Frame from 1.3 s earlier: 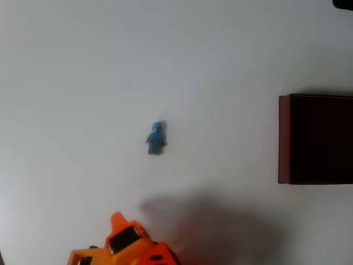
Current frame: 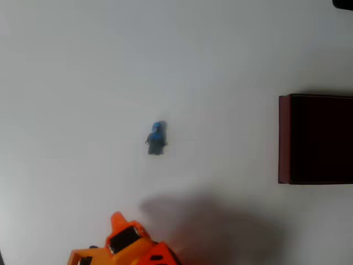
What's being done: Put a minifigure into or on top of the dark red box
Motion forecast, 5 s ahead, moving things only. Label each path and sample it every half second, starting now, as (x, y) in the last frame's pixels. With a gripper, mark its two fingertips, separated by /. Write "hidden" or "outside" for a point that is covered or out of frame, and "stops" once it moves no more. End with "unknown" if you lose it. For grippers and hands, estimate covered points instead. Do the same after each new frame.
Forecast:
orange robot gripper: (116, 213)/(118, 216) (130, 198)/(130, 202) (163, 192)/(158, 195) (168, 184)/(158, 185) (167, 175)/(149, 174) (167, 162)/(147, 162) (167, 149)/(146, 149) (166, 141)/(148, 142) (163, 140)/(150, 140) (171, 143)/(157, 144) (225, 140)/(210, 143)

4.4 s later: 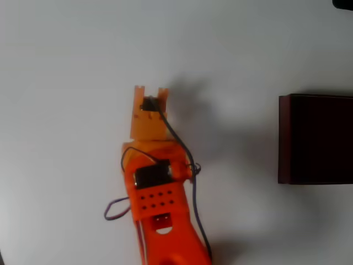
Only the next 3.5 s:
orange robot gripper: (160, 144)/(147, 144) (214, 141)/(199, 143) (268, 138)/(252, 142) (322, 136)/(305, 140) (253, 162)/(243, 173) (183, 189)/(181, 206) (143, 202)/(144, 213) (126, 208)/(127, 212)

